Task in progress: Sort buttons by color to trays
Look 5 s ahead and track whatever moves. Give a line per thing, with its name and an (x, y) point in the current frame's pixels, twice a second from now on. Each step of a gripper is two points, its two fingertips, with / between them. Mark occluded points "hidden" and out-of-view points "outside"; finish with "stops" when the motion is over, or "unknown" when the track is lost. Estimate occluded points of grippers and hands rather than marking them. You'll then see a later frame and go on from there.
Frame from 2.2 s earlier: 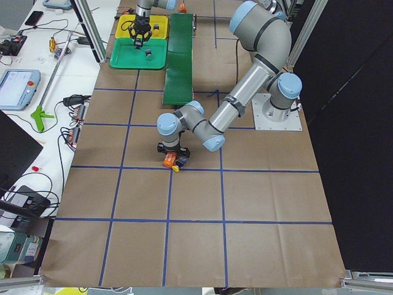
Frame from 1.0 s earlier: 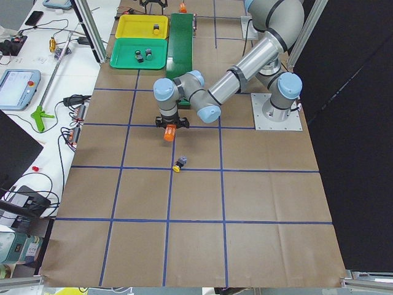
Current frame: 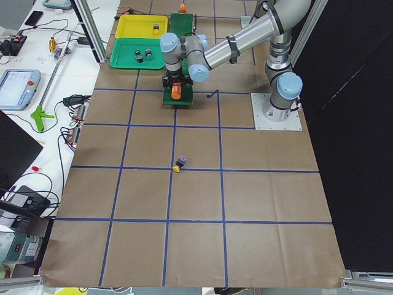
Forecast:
orange cylinder: (176, 91) (177, 87) (178, 83) (179, 79) (179, 73) (179, 66) (179, 59) (180, 53) (180, 48) (180, 43) (180, 37)
yellow push button: (179, 164) (179, 164) (179, 164) (179, 164) (179, 164) (179, 164) (179, 164) (179, 164) (179, 164) (178, 144) (176, 122)
robot's left gripper: (174, 91)/(184, 90) (175, 88)/(184, 87) (171, 87)/(186, 85) (169, 87)/(185, 85) (166, 105)/(183, 102) (166, 129)/(184, 128) (170, 149)/(187, 152) (174, 158)/(190, 164) (177, 161)/(189, 166) (178, 159)/(186, 161) (174, 129)/(182, 130)
robot's right gripper: outside (199, 3)/(185, 4) (197, 3)/(183, 4) (196, 4)/(182, 5) (197, 5)/(182, 6) (197, 6)/(183, 7) (197, 7)/(182, 8) (195, 7)/(181, 8) (195, 9)/(180, 9) stops

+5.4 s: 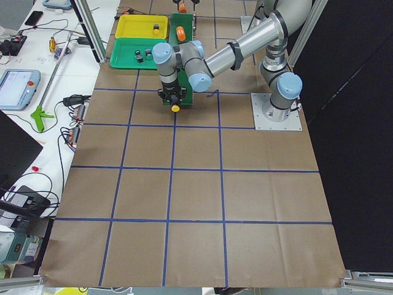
orange cylinder: (181, 33) (181, 28) (181, 23) hidden hidden hidden hidden hidden hidden hidden hidden
yellow push button: (175, 104) (179, 91) (180, 86) (180, 81) (180, 75) (181, 69) (181, 63) (181, 57) (182, 52) (182, 47) (182, 42)
robot's left gripper: (172, 104)/(180, 103) (176, 91)/(184, 90) (173, 87)/(186, 84) (177, 75)/(191, 69) (185, 62)/(195, 51) (188, 53)/(194, 42) (192, 53)/(194, 41) stops
robot's right gripper: (193, 11)/(179, 11) (193, 11)/(179, 11) (193, 11)/(179, 11) (193, 11)/(179, 11) (194, 12)/(179, 11) (194, 12)/(179, 11) (194, 12)/(179, 11) (193, 12)/(179, 12) (190, 19)/(176, 18) (186, 34)/(172, 33) (186, 41)/(172, 39)

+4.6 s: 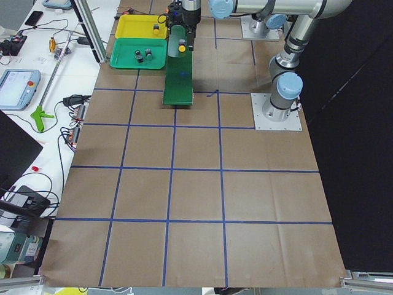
yellow push button: (182, 46) (182, 41) (180, 34) (178, 26) (171, 21) (154, 21) (142, 22) (141, 28) stops
robot's right gripper: (185, 36)/(171, 34) (186, 41)/(173, 39) (186, 37)/(175, 37) (183, 32)/(177, 31) (175, 19)/(169, 18) (153, 16)/(147, 15) (145, 24)/(139, 23) (149, 16)/(136, 12) outside outside outside

